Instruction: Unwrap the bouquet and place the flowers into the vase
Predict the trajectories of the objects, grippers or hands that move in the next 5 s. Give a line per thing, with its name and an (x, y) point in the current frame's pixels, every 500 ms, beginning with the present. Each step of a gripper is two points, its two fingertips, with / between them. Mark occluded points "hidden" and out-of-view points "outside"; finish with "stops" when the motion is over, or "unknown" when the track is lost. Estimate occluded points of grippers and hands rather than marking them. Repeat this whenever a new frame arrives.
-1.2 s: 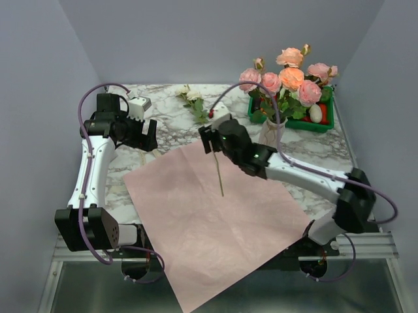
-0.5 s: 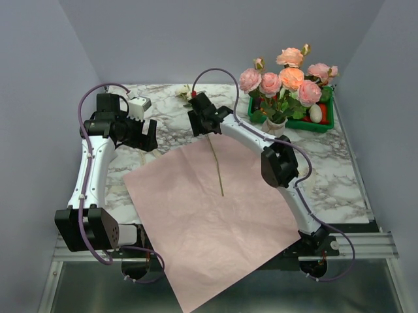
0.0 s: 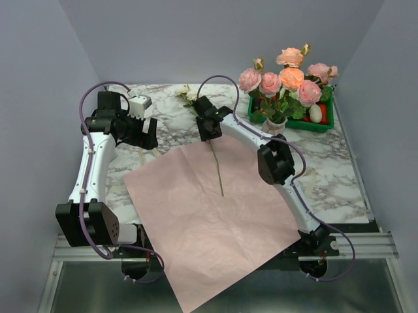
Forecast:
white rose stem: (203, 132) (203, 132) (197, 118) (216, 90) (248, 56) (318, 66) (323, 63) (309, 55) (306, 58) (301, 73) (295, 91)
pink rose stem: (263, 95) (263, 95) (266, 97) (272, 103) (279, 112) (282, 116) (282, 116) (276, 112) (276, 112) (272, 110) (267, 108)
robot's left gripper: (138, 138)/(157, 144) (138, 135)/(158, 141) (137, 130)/(157, 137) (134, 128)/(155, 133) (134, 131)/(155, 136) (138, 131)/(157, 136) stops
robot's right gripper: (205, 140)/(213, 138) (208, 141)/(208, 141) (206, 132)/(206, 132) (202, 113)/(202, 113) (246, 63)/(246, 63) (329, 79)/(329, 79) (316, 74)/(316, 74) (308, 51)/(308, 51) (305, 56)/(305, 56) (294, 75)/(297, 75) (286, 84)/(307, 84)

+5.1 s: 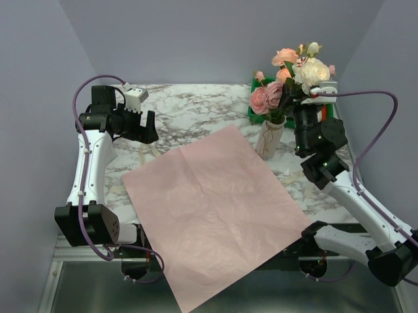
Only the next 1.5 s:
white rose stem: (294, 93) (287, 106) (291, 124) (297, 119)
robot's right gripper: (284, 83)/(305, 83) (277, 109)/(303, 109) (277, 136)/(301, 136) (263, 172)/(284, 173)

